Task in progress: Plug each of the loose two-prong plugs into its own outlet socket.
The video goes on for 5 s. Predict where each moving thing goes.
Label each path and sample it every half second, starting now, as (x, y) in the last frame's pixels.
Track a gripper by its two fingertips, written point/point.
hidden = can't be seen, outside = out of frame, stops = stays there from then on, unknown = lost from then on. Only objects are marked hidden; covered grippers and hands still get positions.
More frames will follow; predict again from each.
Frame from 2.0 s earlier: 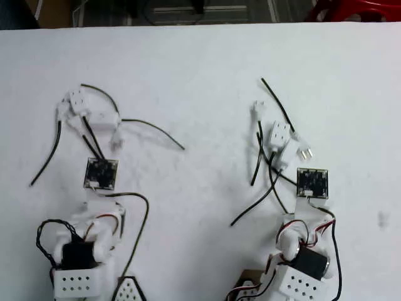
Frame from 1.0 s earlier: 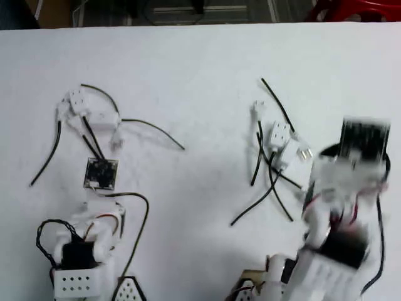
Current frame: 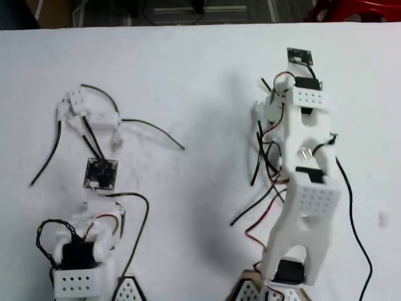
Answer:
white outlet socket with black cord: (278, 137) (277, 137) (277, 137) (276, 135) (269, 131) (243, 122) hidden (200, 172) (200, 172) (195, 178) (190, 185)
right gripper: (271, 123)/(294, 125) (270, 127)/(292, 129) (268, 131)/(289, 132) (267, 134)/(285, 134) (260, 129)/(277, 129) (218, 139)/(234, 133) (180, 181)/(194, 170) (209, 147)/(227, 135) (214, 150)/(233, 137) (183, 170)/(202, 156) (152, 189)/(170, 174)

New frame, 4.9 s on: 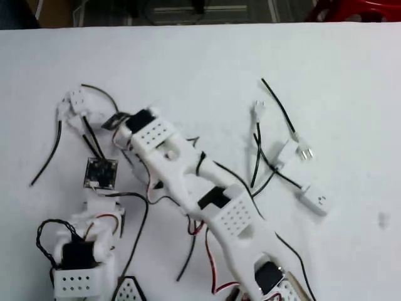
white outlet socket with black cord: (190, 185) (190, 187) (190, 187) (195, 181) (214, 165) (222, 166) (224, 166) (225, 166) (227, 167) (231, 168) (234, 170)
left gripper: (100, 204)/(108, 205) (96, 209)/(103, 209) (100, 204)/(108, 205) (100, 204)/(108, 205) (100, 204)/(108, 205) (95, 205)/(103, 205) (71, 206)/(78, 204) (47, 207)/(54, 203) (38, 207)/(44, 203) stops
right gripper: (154, 187)/(172, 172) (144, 193)/(162, 178) (155, 202)/(174, 187) (179, 186)/(196, 172) (215, 164)/(233, 152) (263, 152)/(281, 143) (244, 156)/(263, 148) (225, 159)/(245, 153) (220, 162)/(239, 157) (223, 164)/(241, 159) (226, 167)/(243, 162)

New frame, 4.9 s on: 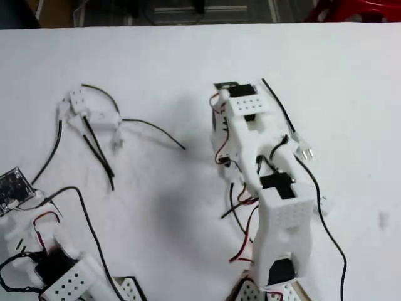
white outlet socket with black cord: (233, 169) (235, 172) (239, 176) (246, 179) (243, 177) (243, 175) (244, 178) (245, 181) (239, 181) (214, 174) (190, 167)
right gripper: (226, 166)/(242, 162) (229, 168)/(246, 164) (233, 169)/(250, 166) (239, 166)/(257, 164) (236, 170)/(253, 168) (236, 169)/(254, 167) (237, 166)/(255, 164) (238, 167)/(256, 165) (230, 179)/(249, 179) (205, 172)/(229, 174) (181, 164)/(208, 169)

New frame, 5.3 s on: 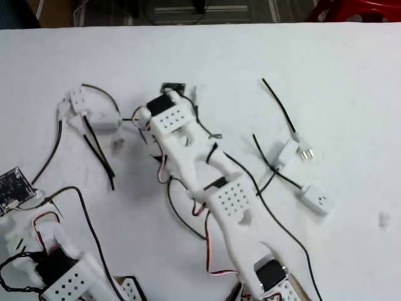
white two-prong plug with black cord: (63, 112) (63, 112) (63, 112) (63, 112) (63, 112) (63, 112) (60, 108) (56, 101) (53, 88) (53, 49) (74, 77)
left gripper: (38, 207)/(44, 203) (36, 204)/(43, 200) (24, 181)/(42, 173) (9, 144)/(37, 131) (12, 114)/(33, 105) (38, 112)/(57, 106) (51, 110)/(66, 106) (50, 104)/(61, 100) (48, 92)/(59, 90) (44, 59)/(63, 58) (67, 84)/(87, 83)
right gripper: (166, 160)/(196, 166) (188, 130)/(220, 136) (221, 127)/(253, 137) (243, 146)/(276, 158) (246, 142)/(278, 149) (246, 138)/(278, 145) (247, 140)/(277, 148) (248, 142)/(275, 152) (249, 144)/(274, 156) stops

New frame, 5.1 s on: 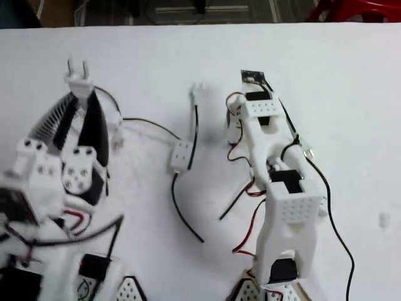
white two-prong plug with black cord: (80, 86) (92, 100) (99, 108) hidden hidden (143, 107) hidden hidden hidden hidden (182, 136)
left gripper: (73, 92)/(93, 90) (85, 106)/(104, 104) (101, 116)/(119, 115) (125, 120)/(140, 122) (133, 119)/(147, 122) (130, 115)/(142, 119) (133, 118)/(144, 121) (139, 122)/(149, 124) (153, 126)/(163, 129) (166, 129)/(176, 133) (177, 133)/(187, 137)
right gripper: (249, 144)/(274, 156) (233, 113)/(260, 118) (201, 103)/(230, 99) (148, 125)/(175, 111) (154, 111)/(178, 97) (197, 71)/(220, 67) (243, 112)/(263, 110) (280, 162)/(298, 160) (278, 169)/(296, 167) (277, 175)/(293, 173) (276, 181)/(291, 179)

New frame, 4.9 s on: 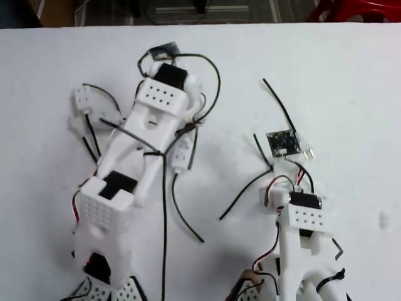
white outlet socket with black cord: (181, 158) (181, 158) (180, 157) (180, 157) (179, 158) (179, 159) (176, 155) (166, 117) (154, 66) (141, 63) (133, 61)
white two-prong plug with black cord: (182, 135) (179, 136) (176, 135) (180, 142) (181, 148) (180, 150) (176, 143) (168, 107) (160, 66) hidden hidden
left gripper: (177, 132)/(187, 136) (174, 133)/(184, 137) (171, 133)/(181, 137) (175, 139)/(185, 143) (176, 145)/(186, 148) (175, 147)/(186, 150) (171, 140)/(182, 143) (162, 105)/(173, 108) (149, 64)/(160, 67) (134, 61)/(145, 63) (125, 59)/(135, 61)

